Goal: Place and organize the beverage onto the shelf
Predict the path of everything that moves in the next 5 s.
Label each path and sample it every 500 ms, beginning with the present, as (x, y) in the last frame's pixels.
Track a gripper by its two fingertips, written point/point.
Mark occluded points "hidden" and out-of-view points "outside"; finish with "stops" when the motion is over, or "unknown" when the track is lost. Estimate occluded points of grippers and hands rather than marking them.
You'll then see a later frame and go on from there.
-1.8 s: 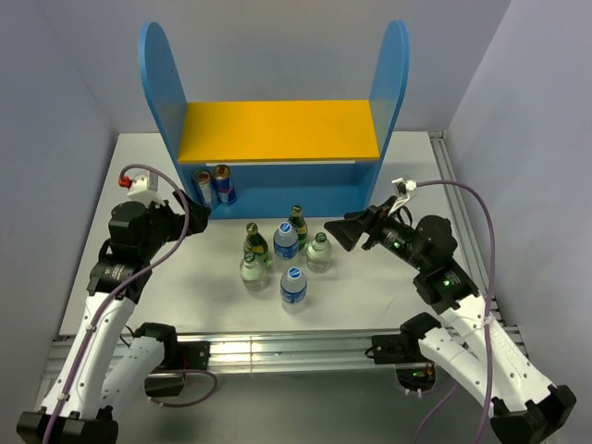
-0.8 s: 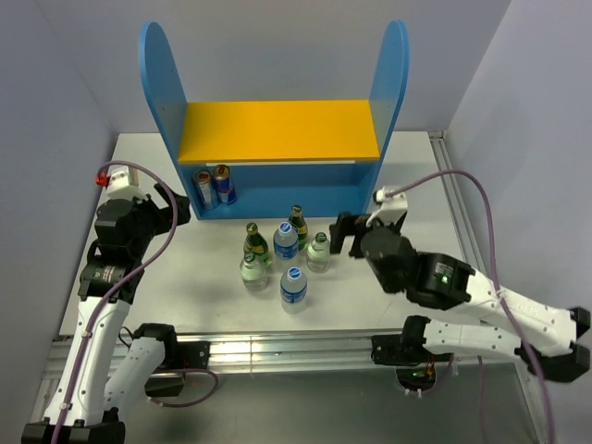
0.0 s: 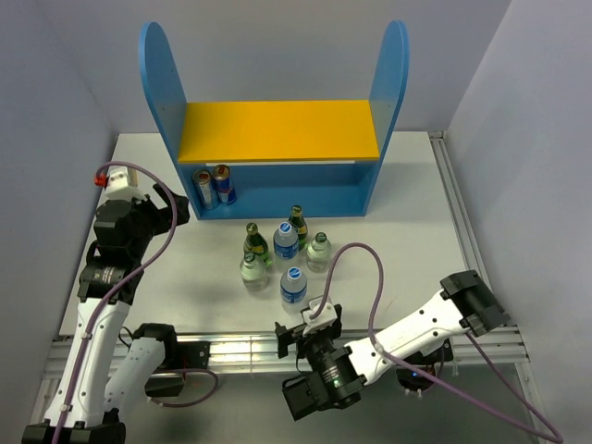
plastic water bottle with blue label: (293, 290) (291, 289) (291, 288) (283, 281) (336, 154) (344, 95) stops
robot's left gripper: (154, 208)/(185, 198) (153, 208)/(185, 198) (153, 208)/(185, 198) (152, 208)/(184, 198) (152, 208)/(183, 197) (147, 201)/(178, 190) (139, 200)/(170, 188) (138, 201)/(169, 188) stops
robot's right gripper: (278, 320)/(313, 307) (271, 307)/(304, 296) (277, 292)/(307, 286) (277, 292)/(296, 286) (316, 162)/(343, 162) (332, 87)/(356, 89) (330, 104)/(351, 107) (326, 106)/(357, 111) (323, 125)/(360, 131) (278, 221)/(313, 215) (266, 237)/(299, 232)

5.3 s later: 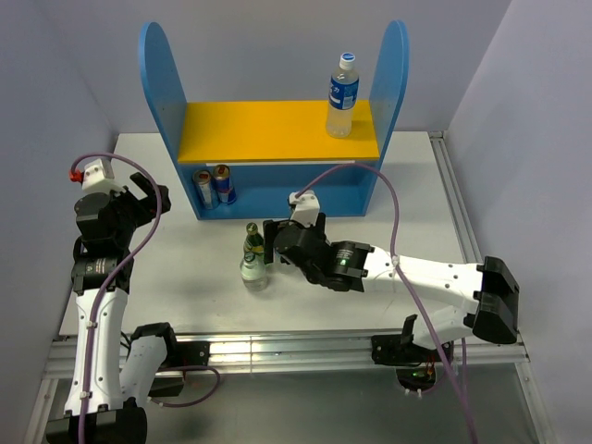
plastic water bottle with blue label: (286, 247) (286, 247) (286, 247) (286, 246) hidden (290, 170) hidden hidden (312, 99) stops
robot's left gripper: (134, 201)/(165, 188) (135, 201)/(165, 188) (135, 201)/(166, 188) (134, 201)/(165, 188) (134, 201)/(164, 188) (133, 201)/(164, 188) (133, 201)/(164, 188) (133, 201)/(164, 188) (133, 201)/(163, 188) (133, 201)/(163, 188) (180, 196)/(214, 192)
robot's right gripper: (265, 242)/(299, 237) (268, 250)/(301, 245) (269, 247)/(300, 243) (273, 242)/(295, 240) (264, 237)/(291, 230) (278, 124)/(311, 123) (294, 101)/(321, 100) (300, 97)/(327, 97) (298, 88)/(333, 91) (297, 122)/(334, 125) (290, 219)/(325, 215)

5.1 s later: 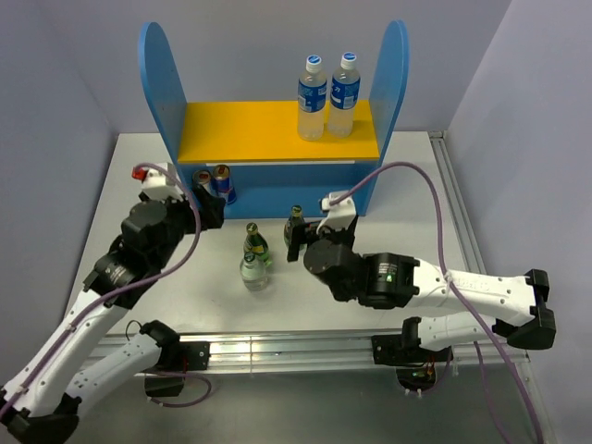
robot's left gripper: (188, 202)/(222, 198) (211, 252)/(244, 250) (227, 278)/(259, 277) (236, 281)/(268, 280) (235, 265)/(262, 261) (233, 262)/(256, 258) (229, 270)/(252, 267) (226, 276)/(249, 273) (237, 251)/(264, 249) (214, 161)/(245, 160) (197, 124)/(225, 123)
robot's right gripper: (290, 230)/(325, 225) (320, 256)/(353, 254) (326, 270)/(357, 267) (321, 277)/(352, 274) (317, 281)/(348, 277) (305, 277)/(337, 273) (306, 257)/(336, 258) (308, 249)/(331, 251) (313, 262)/(336, 265) (304, 278)/(328, 279) (300, 290)/(324, 288)

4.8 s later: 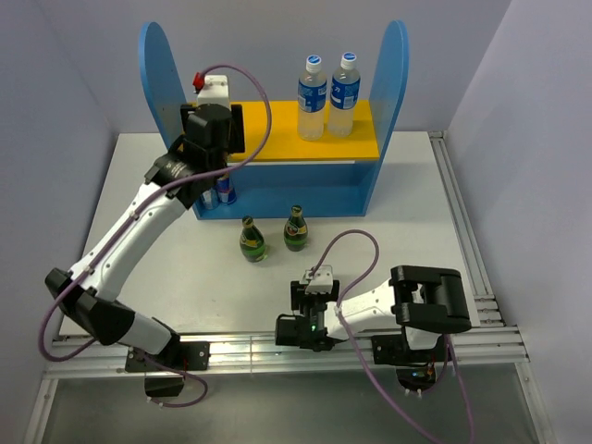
clear glass bottle with green cap: hidden hidden hidden hidden (302, 298) (269, 219) (265, 111) (244, 112) (242, 112) stops
robot's left gripper: (204, 129)/(233, 129) (186, 118)/(212, 115) (190, 117)/(216, 113) (187, 117)/(223, 112) (169, 118)/(208, 111) (152, 134)/(193, 127) (148, 143)/(188, 134) (141, 144)/(180, 134) (137, 145)/(176, 134) stops
robot's right gripper: (301, 284)/(325, 284) (302, 299)/(327, 297) (303, 301)/(328, 300) (306, 303)/(331, 301) (282, 301)/(310, 297) (253, 214)/(287, 206) (246, 109)/(279, 104) (231, 129)/(257, 124) (227, 127)/(254, 123) (226, 126)/(252, 122) (222, 128)/(255, 123)

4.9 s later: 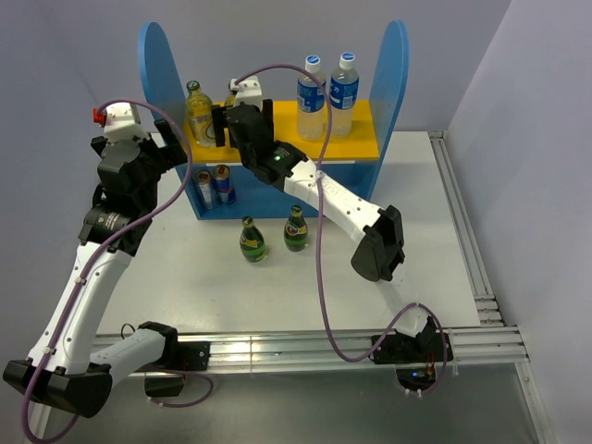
robot's left gripper: (135, 146)/(174, 135) (134, 146)/(173, 135) (133, 146)/(172, 135) (182, 151)/(222, 152) (215, 228)/(248, 228) (239, 254)/(270, 255) (231, 242)/(261, 239) (232, 239)/(261, 235) (236, 233)/(258, 229) (233, 235)/(256, 232) (231, 237)/(254, 233)
robot's right gripper: (222, 126)/(254, 122) (222, 140)/(255, 135) (229, 163)/(263, 157) (269, 247)/(304, 239) (287, 273)/(319, 267) (287, 257)/(318, 254) (286, 241)/(316, 240) (282, 228)/(309, 228) (285, 224)/(308, 225) (309, 214)/(333, 217) (324, 186)/(346, 193)

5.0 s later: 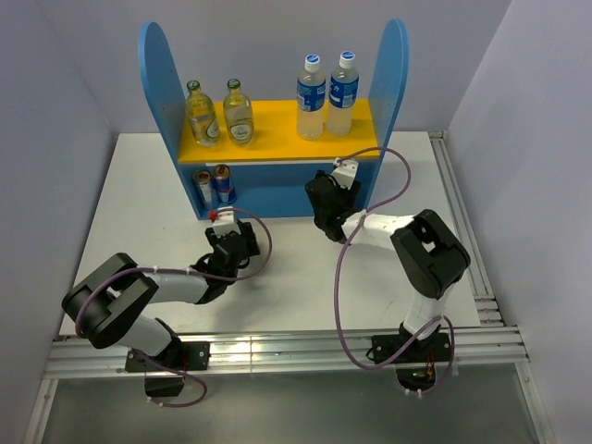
plastic water bottle with blue label: (342, 94) (342, 86) stops
robot's left gripper: (231, 237)/(254, 233) (225, 242)/(248, 239) (222, 245)/(245, 241) (220, 245)/(243, 241) (219, 245)/(242, 241) (217, 246)/(240, 242) (220, 242)/(243, 240) (253, 213)/(276, 212) (283, 190)/(304, 190) (295, 179)/(316, 178) (291, 178)/(319, 178)
robot's right gripper: (324, 186)/(346, 193) (318, 188)/(340, 195) (319, 185)/(340, 193) (321, 182)/(342, 190) (316, 173)/(338, 179) (312, 172)/(339, 178) (316, 173)/(344, 180) (324, 169)/(354, 179) (355, 197)/(383, 211) (358, 206)/(386, 219) (358, 207)/(386, 220)

